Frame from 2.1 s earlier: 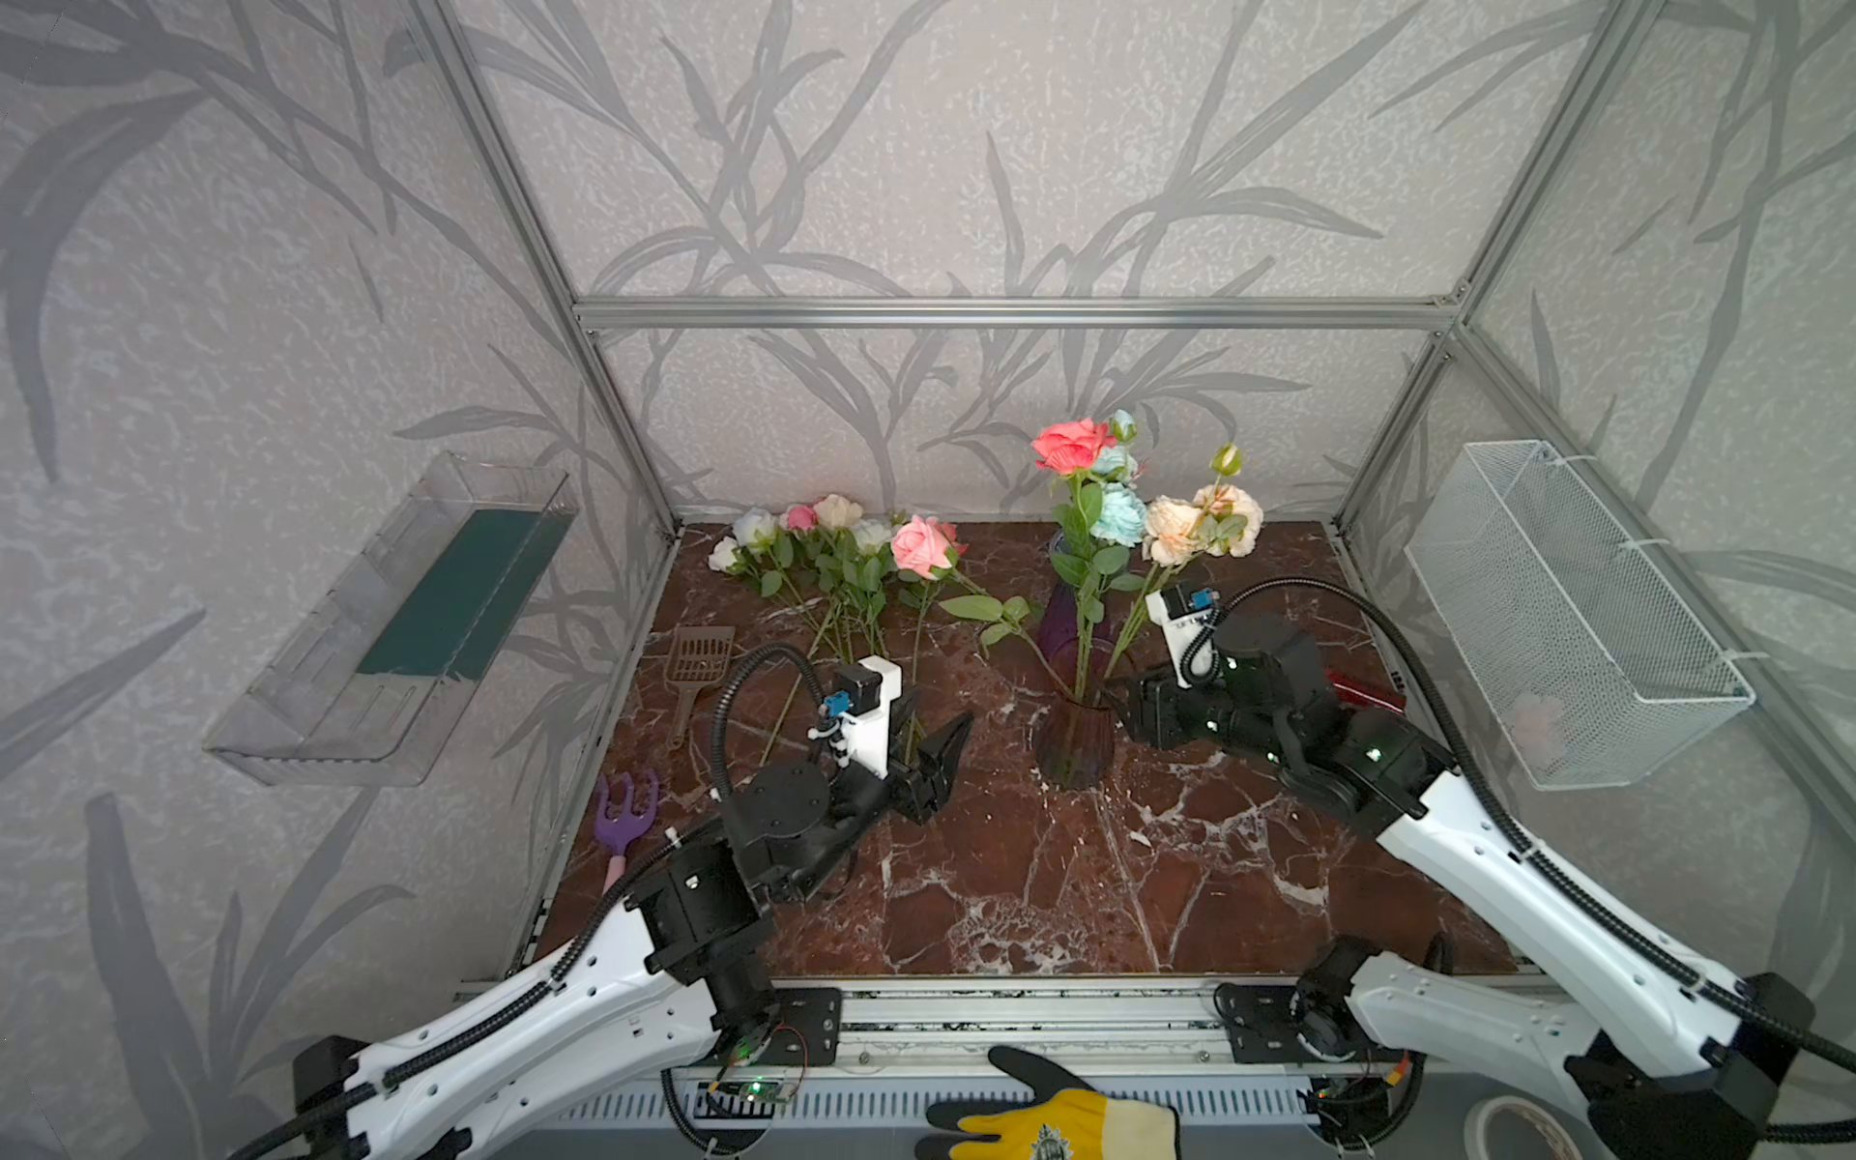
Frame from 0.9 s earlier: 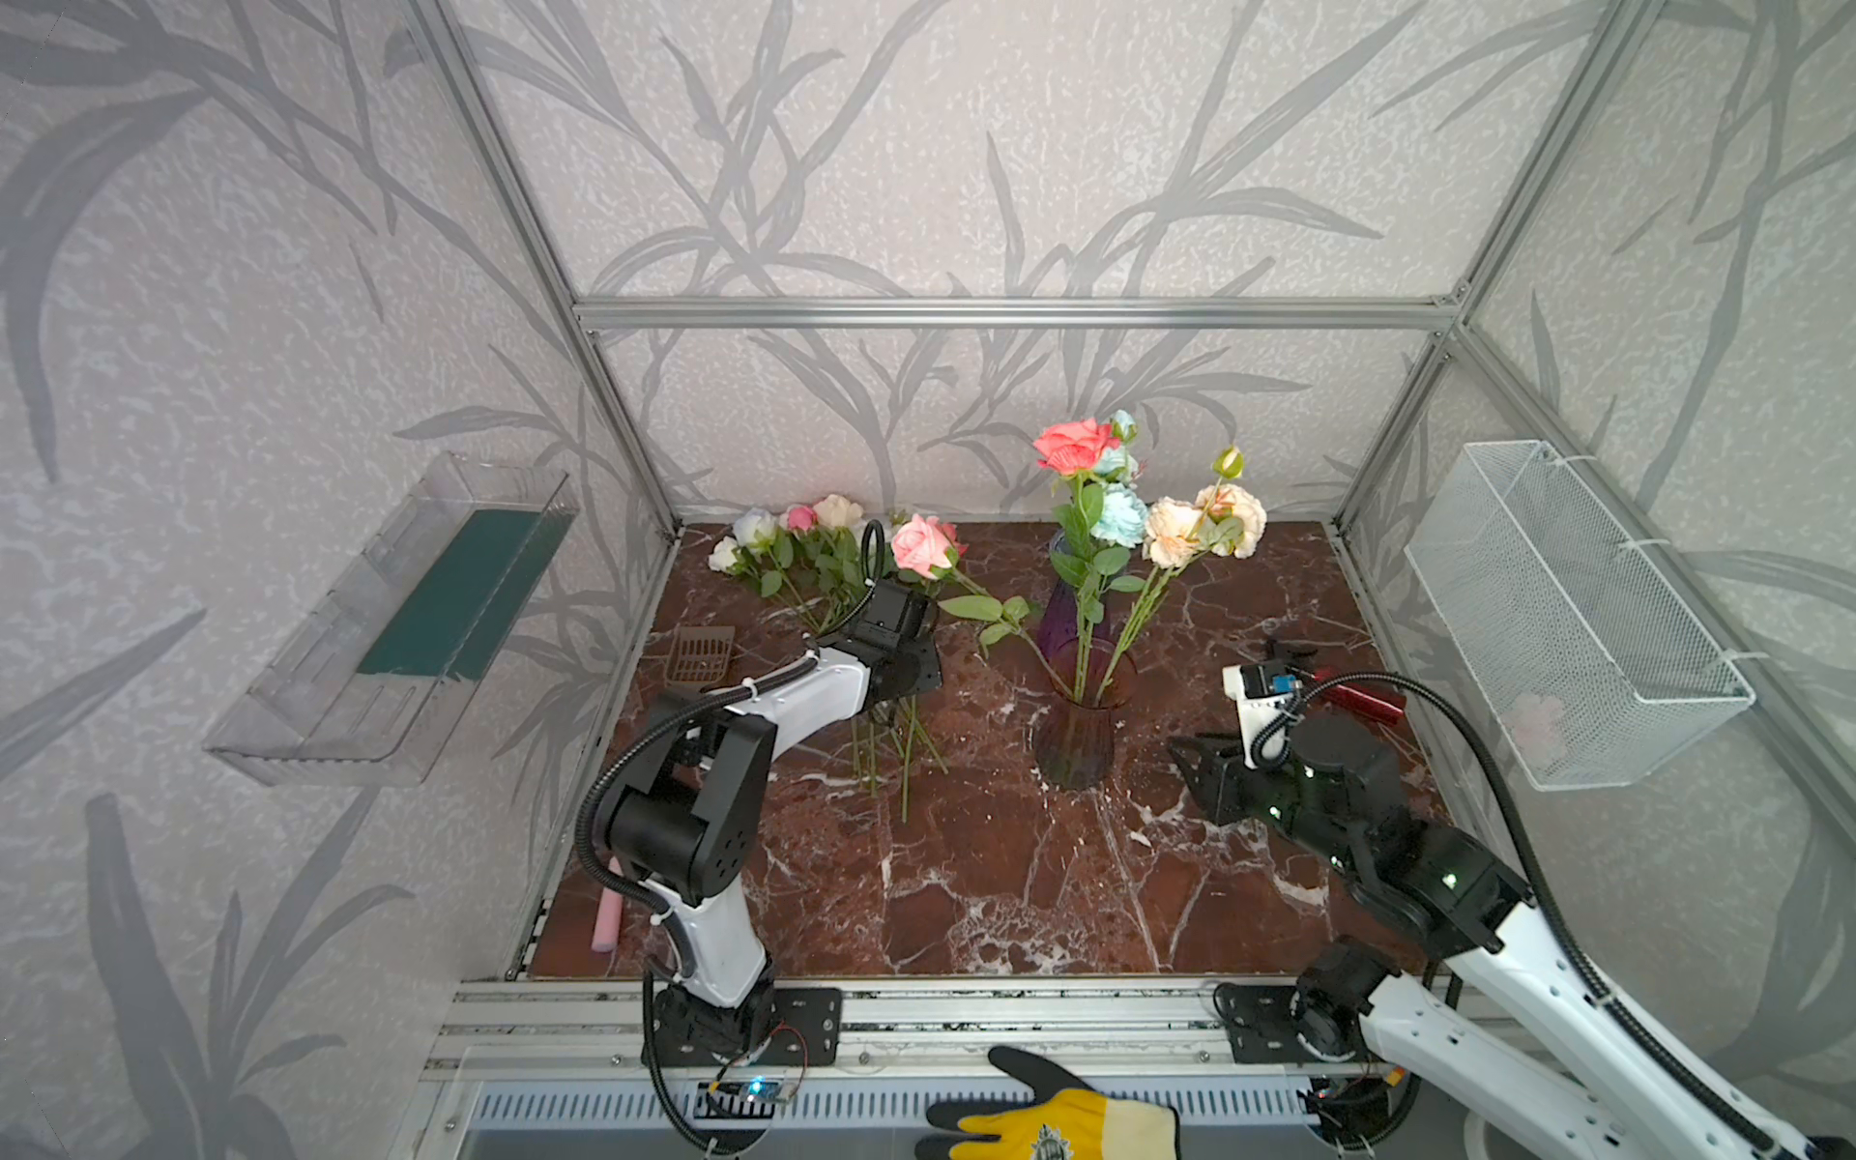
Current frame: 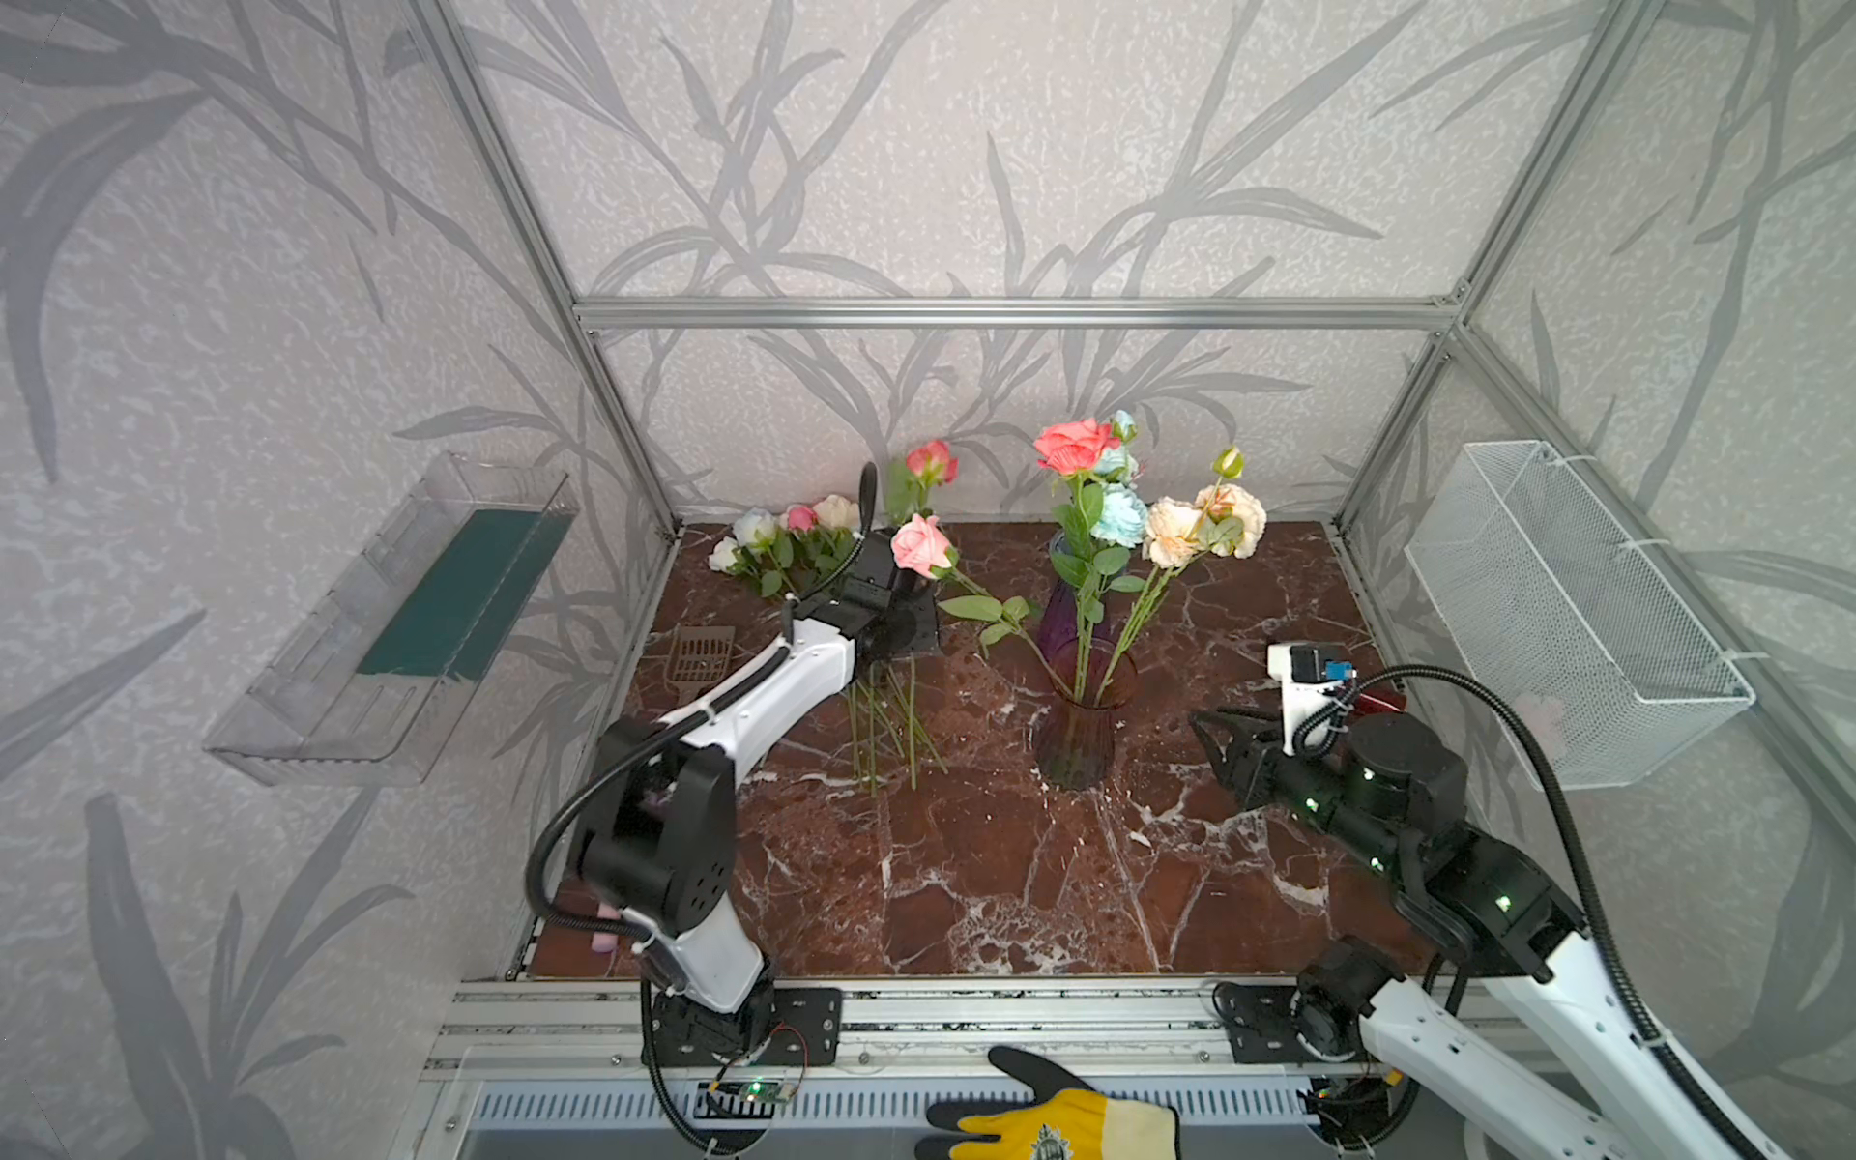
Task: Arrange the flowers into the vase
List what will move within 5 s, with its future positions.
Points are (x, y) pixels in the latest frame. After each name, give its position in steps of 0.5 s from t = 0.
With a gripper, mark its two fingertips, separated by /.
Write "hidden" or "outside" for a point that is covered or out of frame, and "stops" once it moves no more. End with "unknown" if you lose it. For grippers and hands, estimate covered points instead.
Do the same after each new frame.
coral rose: (919, 589) (845, 552) (808, 517) (922, 516) (992, 510) (1053, 481) (1114, 452) (1253, 400) (1172, 458) (1143, 529) (1122, 569)
robot's left gripper: (915, 624)/(916, 624) (823, 635)/(824, 635) (842, 653)/(843, 653) (948, 648)/(949, 648) (971, 648)/(971, 648) (974, 646)/(975, 646) (869, 659)/(907, 682) (818, 692)/(861, 700) (823, 696)/(864, 702) (832, 706)/(873, 712) (834, 706)/(876, 711)
robot's right gripper: (1190, 714)/(1214, 709) (1186, 693)/(1209, 687) (1128, 642)/(1147, 628) (961, 608)/(984, 590) (956, 595)/(974, 583) (949, 593)/(950, 592) (1054, 559)/(1056, 559) (1194, 483)/(1196, 482) (1128, 525)/(1130, 524) (1110, 603)/(1113, 603) (1082, 637)/(1108, 630)

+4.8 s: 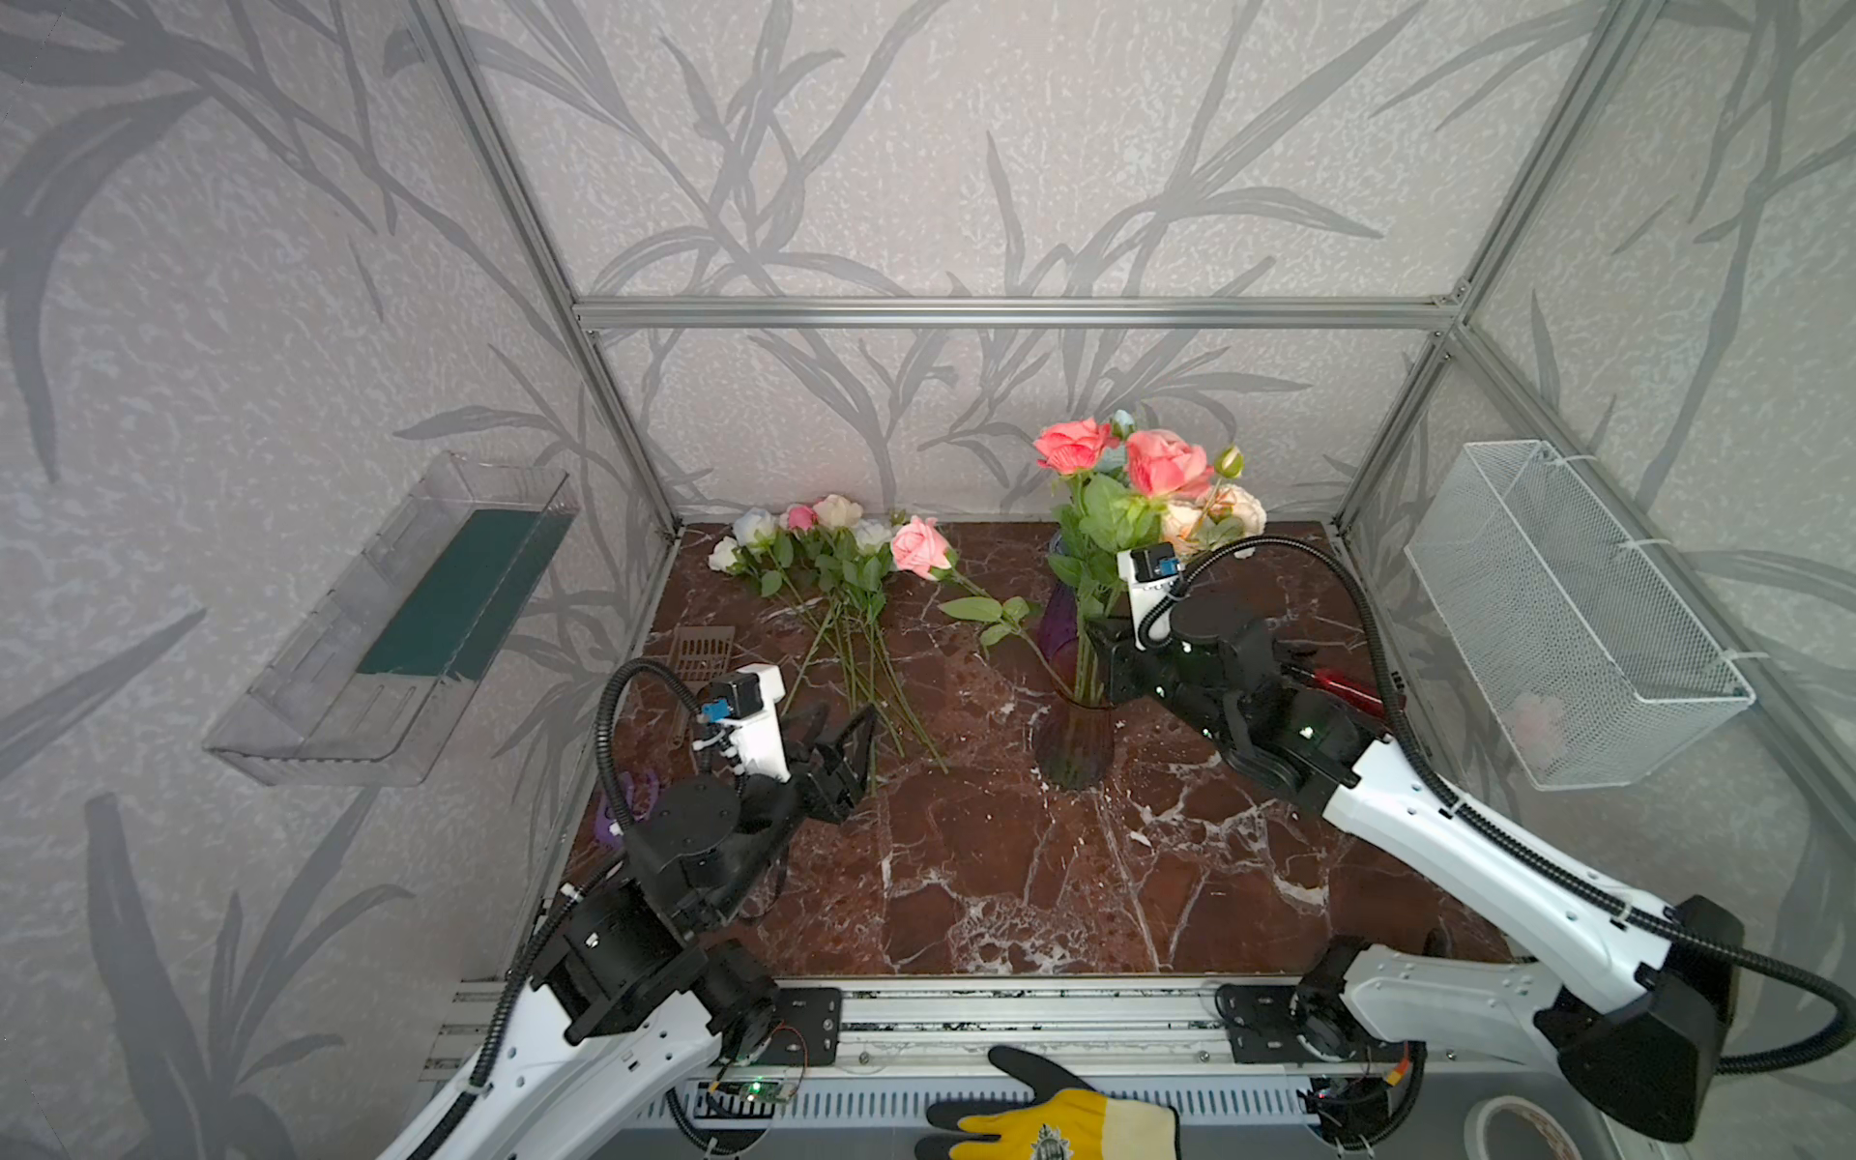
pale blue rose: (870, 632) (870, 632) (870, 632) (870, 632) (870, 632) (871, 632) (870, 621) (840, 585) (758, 574) (898, 576) (1035, 586)
robot's left gripper: (834, 705)/(876, 710) (841, 706)/(883, 709) (827, 692)/(871, 681) (845, 662)/(860, 656) (861, 662)/(876, 659) (870, 672)/(881, 670) (881, 641)/(883, 640) (861, 631)/(862, 631) (823, 653)/(824, 653) (999, 667)/(1000, 668) (1043, 677)/(1044, 677)
robot's right gripper: (1088, 622)/(1104, 617) (1108, 656)/(1144, 645) (1207, 693)/(1243, 686) (1203, 737)/(1234, 733) (1188, 737)/(1218, 734) (1185, 736)/(1214, 734) (1186, 734)/(1215, 732) (1191, 722)/(1218, 718) (1149, 693)/(1171, 686) (1072, 670)/(1092, 650) (1022, 656)/(1041, 641)

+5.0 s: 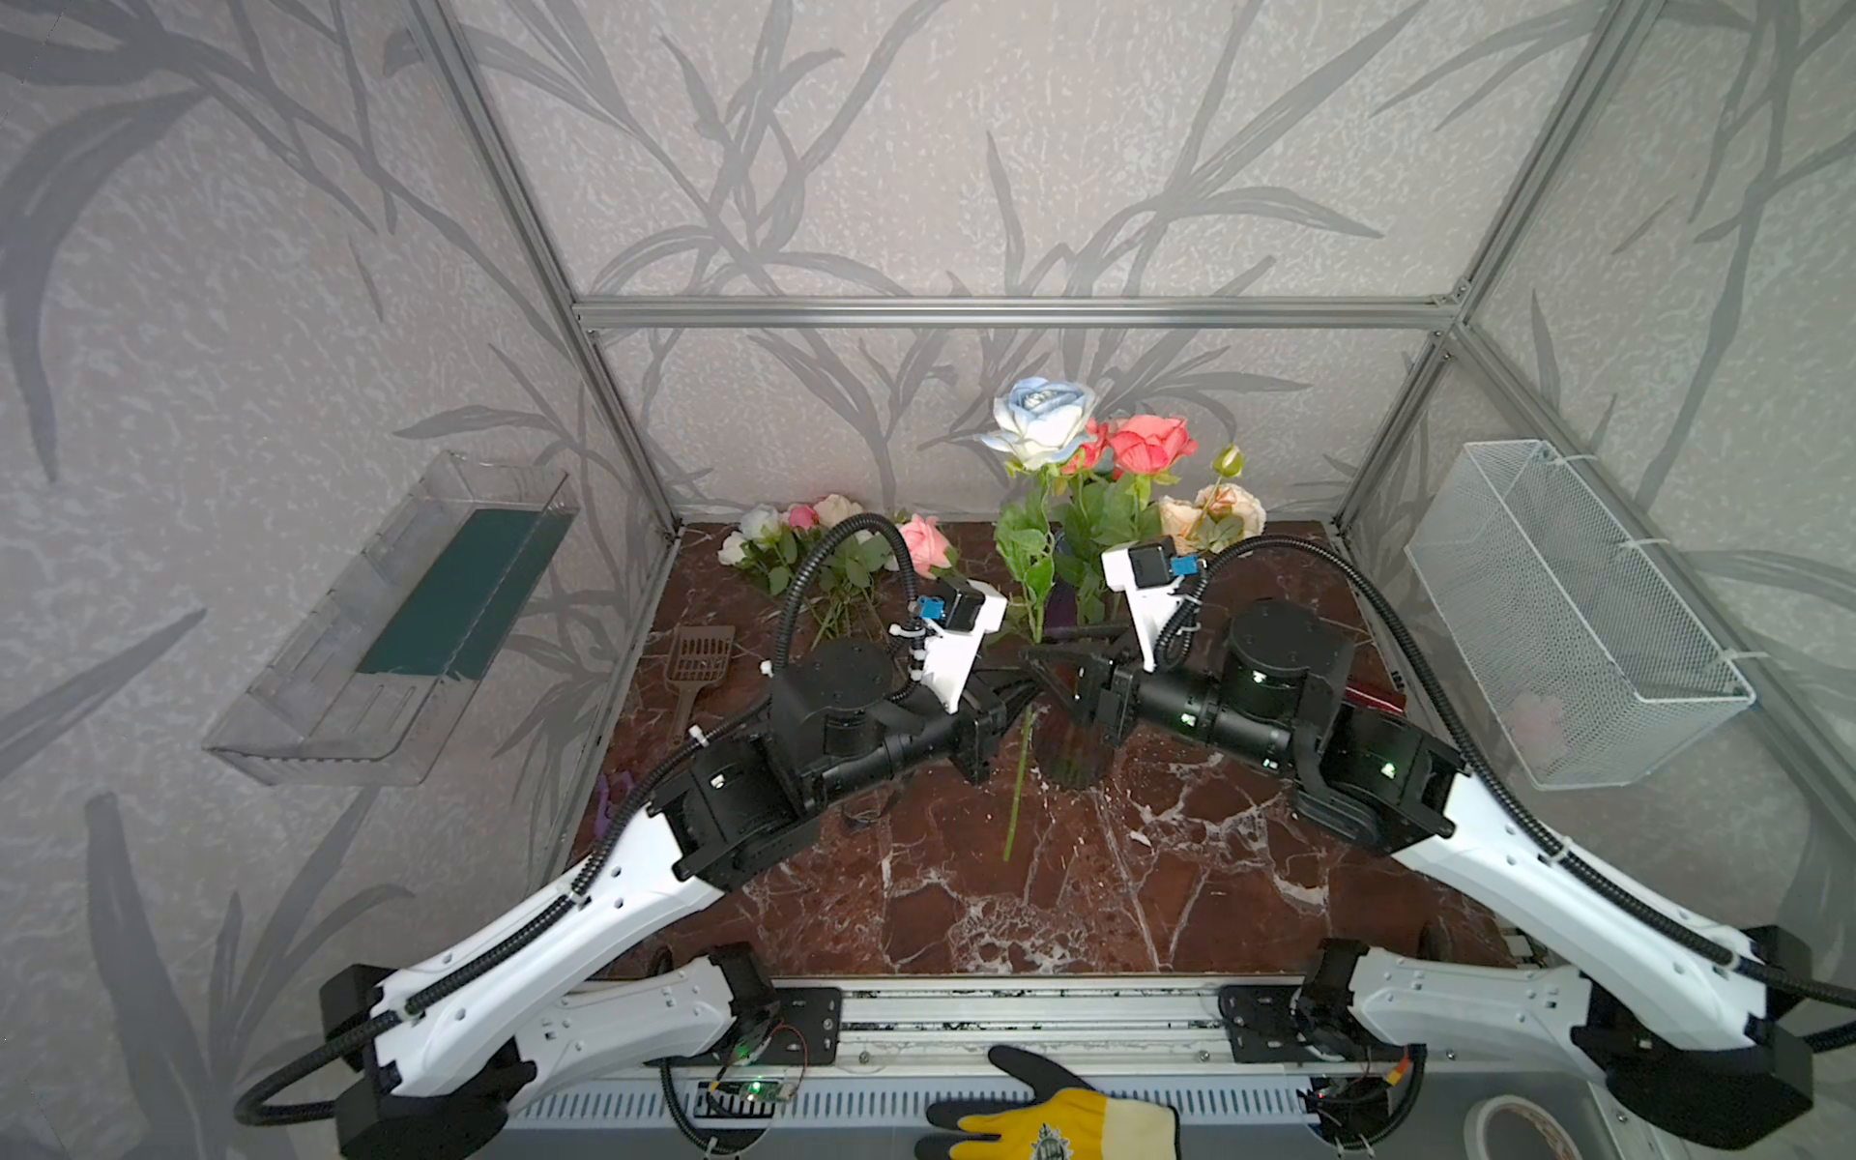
pale blue rose: (1035, 586) (1050, 571) (1070, 579) (1090, 587) (1111, 594) (1107, 611) stops
robot's left gripper: (1043, 677)/(1044, 677) (1011, 650)/(1049, 682) (853, 644)/(906, 672) (854, 653)/(909, 678) (858, 656)/(915, 678) (847, 658)/(906, 674) (822, 658)/(883, 660) (801, 656)/(831, 645) (828, 625)/(841, 620) (841, 640)/(844, 639) (840, 640)/(840, 640)
robot's right gripper: (1022, 656)/(1041, 641) (1029, 631)/(1030, 630) (1174, 531)/(1176, 530) (1147, 526)/(1148, 525) (1114, 593)/(1131, 588) (1121, 621)/(1148, 615) (1169, 644)/(1203, 637) (1213, 705)/(1245, 700) (1201, 723)/(1231, 720) (1188, 717)/(1218, 712) (1183, 717)/(1211, 712)

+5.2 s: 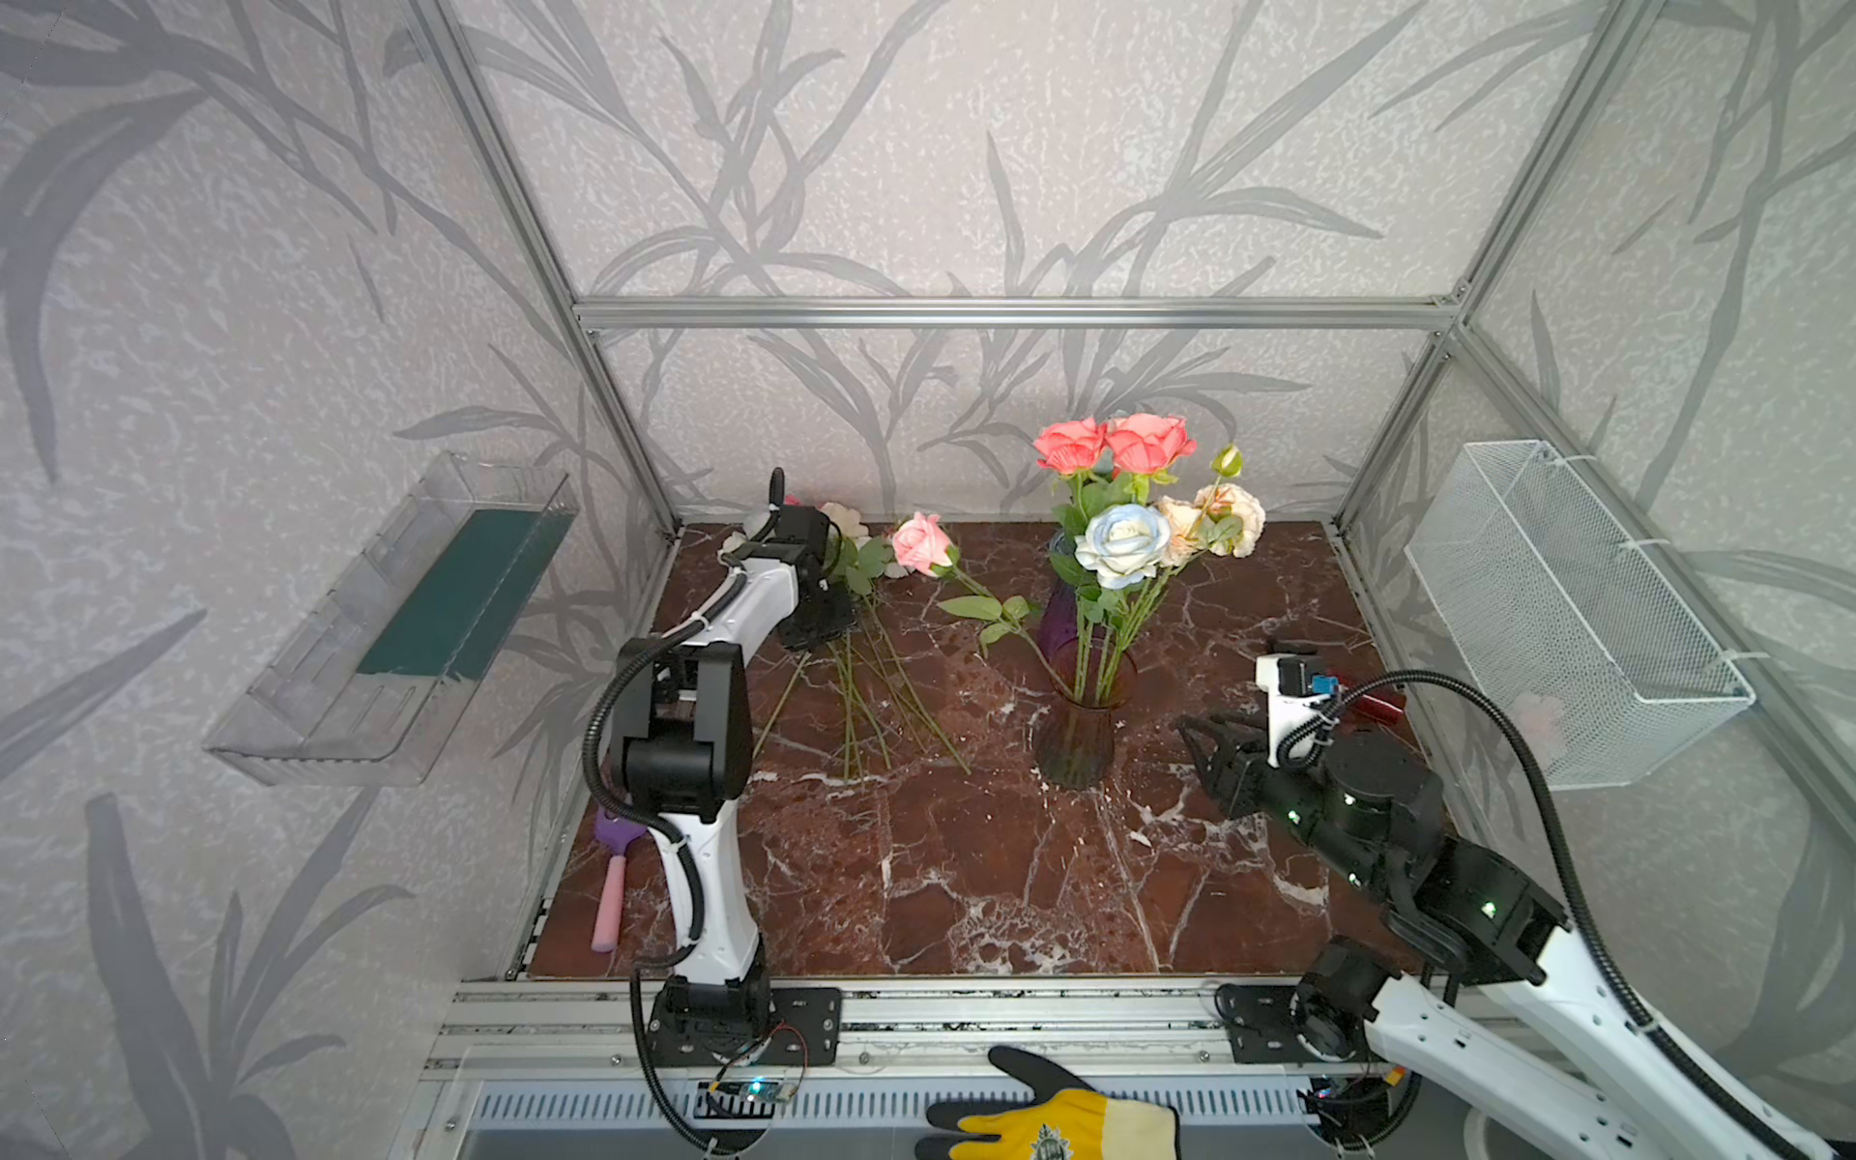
pale blue rose: (1105, 618) (1105, 618) (1105, 618) (1105, 618) (1105, 618) (1107, 615) (1113, 615) (1129, 617) (1149, 630) stops
hot pink rose: (832, 615) (826, 612) (832, 514) (974, 463) (1068, 435) (1068, 435) (1075, 490) (1083, 531) (1070, 594) (1070, 594) (1061, 580)
robot's left gripper: (837, 634)/(838, 634) (840, 648)/(840, 648) (834, 619)/(834, 619) (980, 552)/(981, 552) (1095, 535)/(1096, 535) (1096, 509)/(1096, 509) (1098, 560)/(1099, 561) (1103, 594)/(1103, 594) (1093, 623)/(1113, 633) (1057, 583)/(1106, 613) (922, 616)/(971, 648)
robot's right gripper: (1181, 719)/(1209, 714) (1187, 721)/(1213, 716) (1207, 711)/(1232, 706) (1216, 707)/(1241, 706) (1221, 706)/(1247, 707) (1232, 706)/(1259, 708) (1231, 710)/(1257, 712) (1226, 715)/(1252, 717) (1223, 715)/(1249, 718) (1194, 713)/(1225, 715) (1156, 680)/(1182, 689)

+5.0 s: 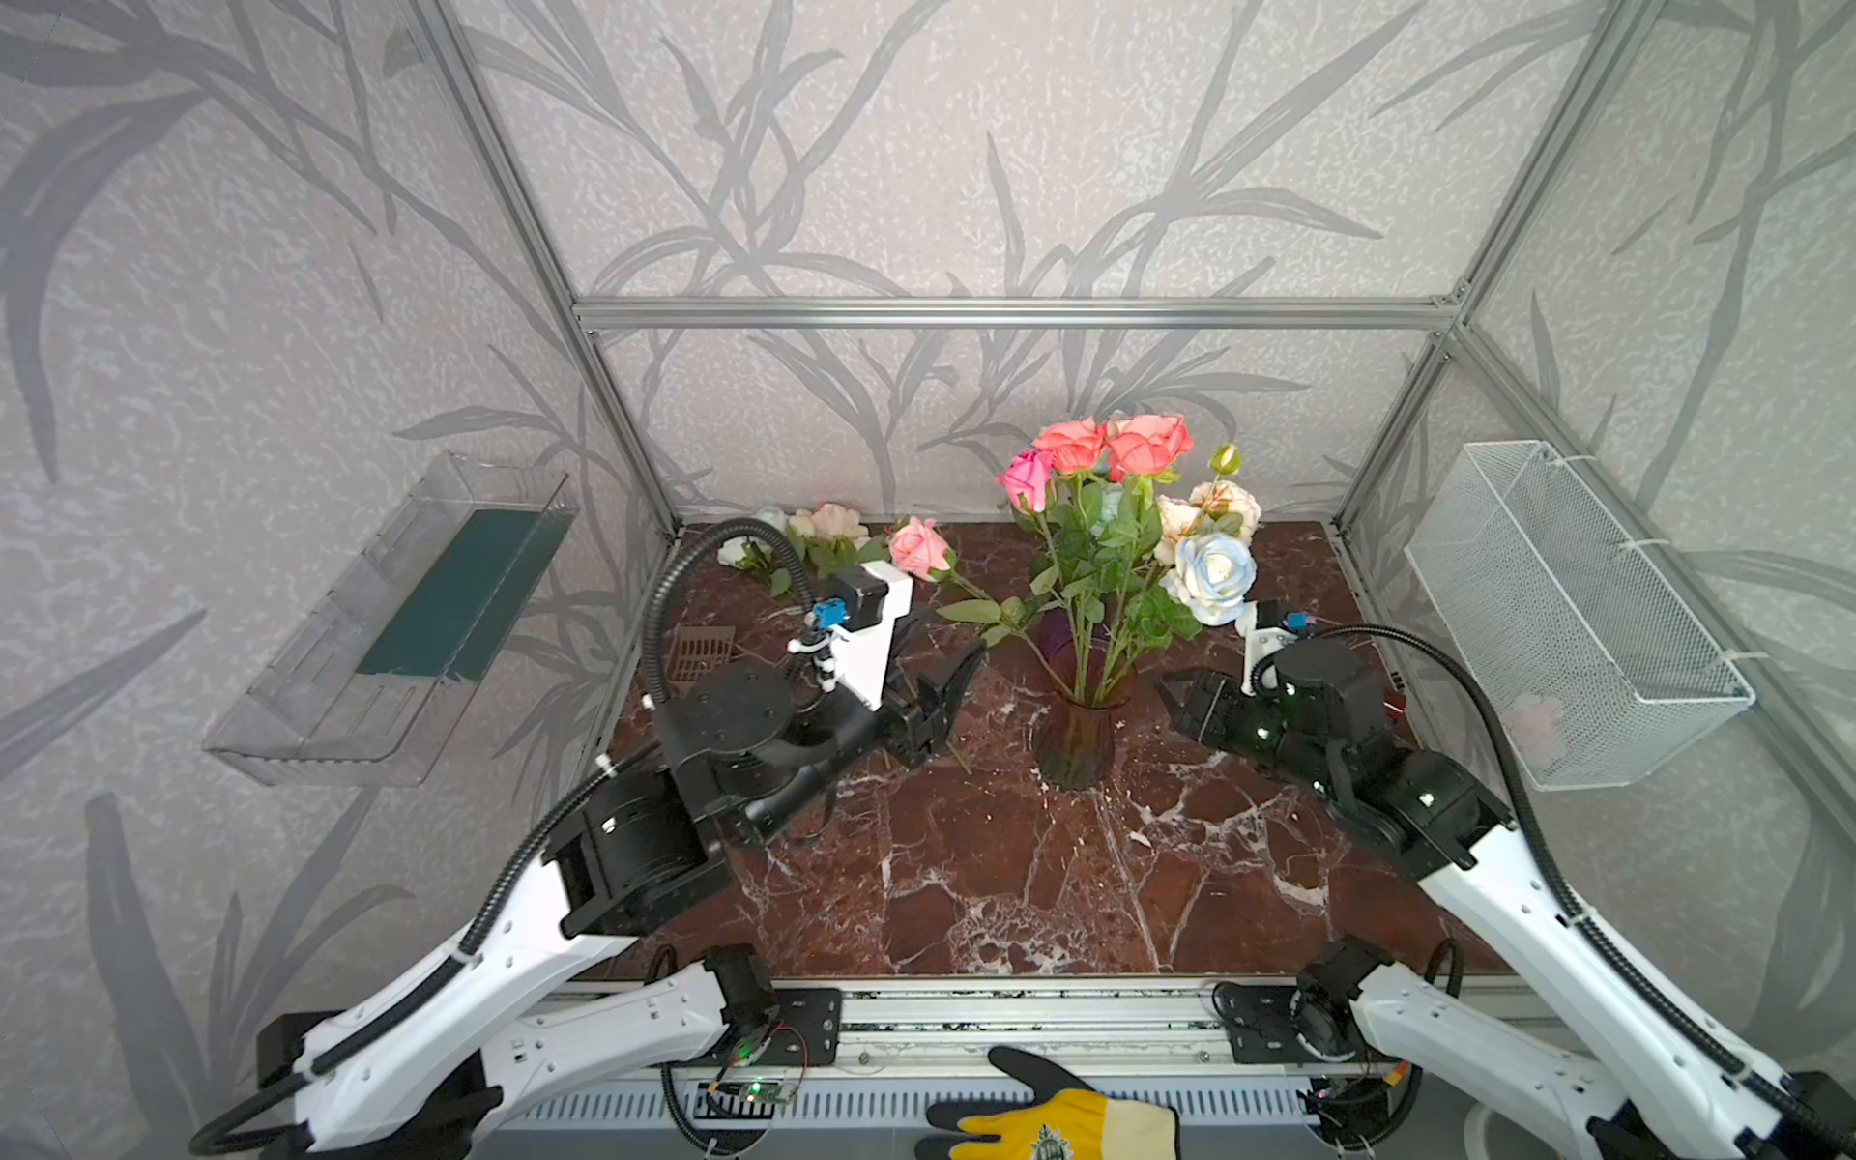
coral rose: (1117, 565) (1117, 565) (1116, 565) (1114, 563) (1111, 563) (1122, 552) (1195, 514) (1226, 462) (1232, 434) stops
pale blue rose: (1151, 632) (1151, 632) (1149, 626) (1147, 620) (1143, 612) (1156, 604) (1221, 564) (1245, 512) (1248, 482) stops
hot pink rose: (1061, 580) (1061, 580) (1061, 580) (1061, 580) (1061, 580) (1070, 580) (1142, 534) (1175, 478) (1184, 449) stops
amber glass vase: (1076, 731) (1076, 731) (1076, 731) (1076, 731) (1076, 731) (1090, 724) (1148, 675) (1175, 608) (1181, 572) stops
light pink rose: (986, 609) (986, 609) (986, 611) (986, 613) (986, 621) (1006, 622) (1077, 559) (1112, 492) (1123, 455) stops
coral rose: (1079, 557) (1079, 557) (1078, 557) (1077, 557) (1076, 557) (1087, 554) (1160, 513) (1191, 459) (1199, 430) stops
peach flower sprig: (1169, 571) (1169, 571) (1167, 568) (1165, 565) (1154, 560) (1160, 548) (1233, 517) (1260, 466) (1262, 437) stops
turquoise flower sprig: (1105, 557) (1105, 557) (1104, 556) (1103, 555) (1099, 554) (1108, 546) (1182, 506) (1212, 454) (1219, 424) stops
robot's left gripper: (934, 611)/(983, 644) (845, 682)/(896, 700) (824, 698)/(879, 713) (825, 702)/(879, 717) (813, 703)/(868, 717) (812, 704)/(867, 718) (819, 704)/(874, 719) (831, 701)/(886, 716) (830, 670)/(882, 677) (855, 650)/(906, 660) (857, 638)/(909, 648)
robot's right gripper: (1158, 680)/(1184, 689) (1136, 701)/(1155, 712) (1123, 691)/(1141, 702) (1112, 680)/(1126, 689) (1116, 676)/(1122, 680) (1130, 669)/(1135, 672) (1197, 636)/(1202, 640) (1221, 561)/(1225, 564) (1219, 532)/(1223, 536) (1226, 529)/(1240, 542) (1245, 508)/(1264, 529)

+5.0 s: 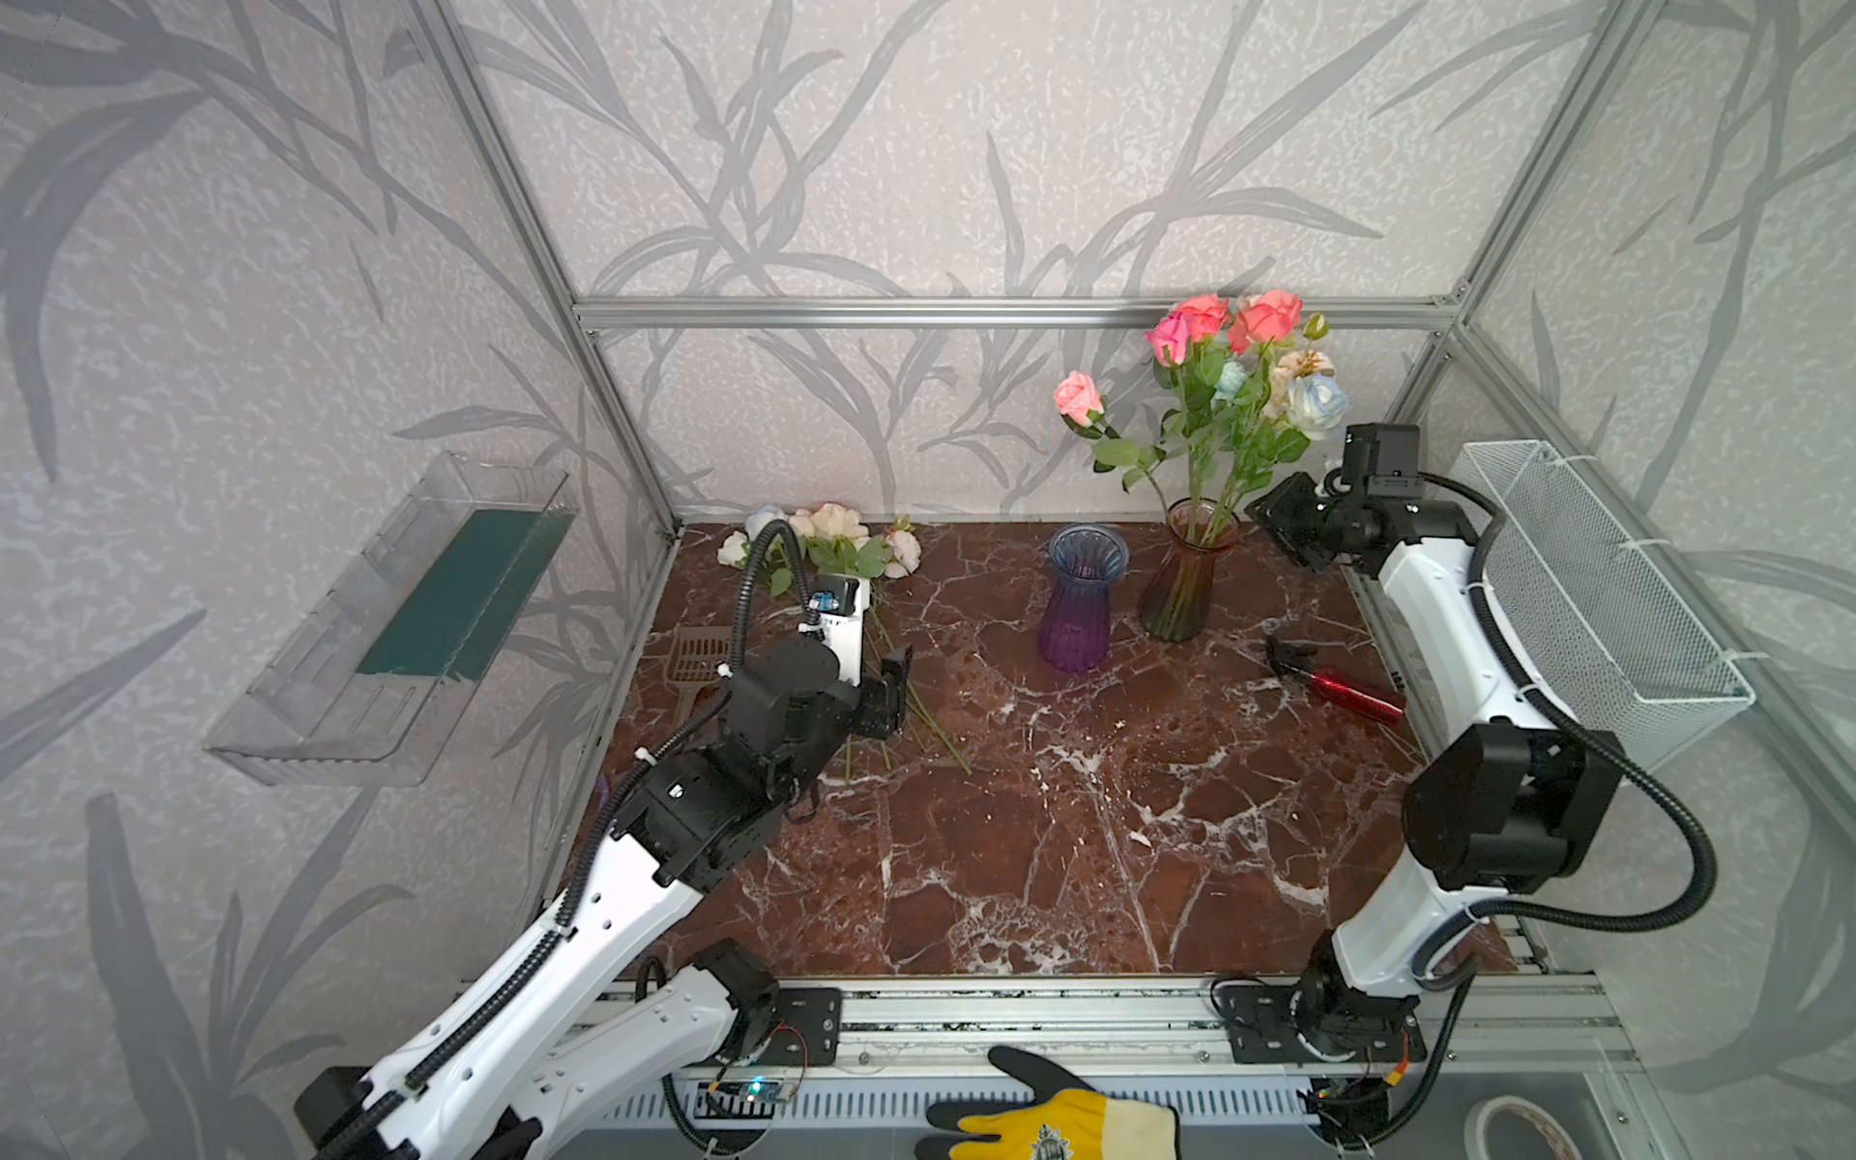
purple glass vase: (1079, 600) (1079, 600) (1079, 600) (1077, 599) (1076, 598) (1074, 607) (1061, 632) (1043, 662) (1028, 685) stops
robot's left gripper: (857, 638)/(909, 648) (855, 598)/(912, 604) (803, 617)/(852, 602) (800, 607)/(845, 591) (788, 605)/(829, 586) (774, 602)/(813, 581) (784, 604)/(819, 585) (790, 607)/(823, 588) (796, 609)/(828, 592) (801, 611)/(832, 595) (817, 622)/(840, 612)
robot's right gripper: (1246, 507)/(1264, 528) (1207, 541)/(1226, 561) (1134, 546)/(1160, 565) (1109, 545)/(1133, 561) (1110, 560)/(1116, 564) (1104, 573)/(1109, 576) (1091, 611)/(1096, 613) (1053, 629)/(1059, 630) (1052, 654)/(1057, 655) (1043, 630)/(1064, 635) (1147, 633)/(1170, 634)

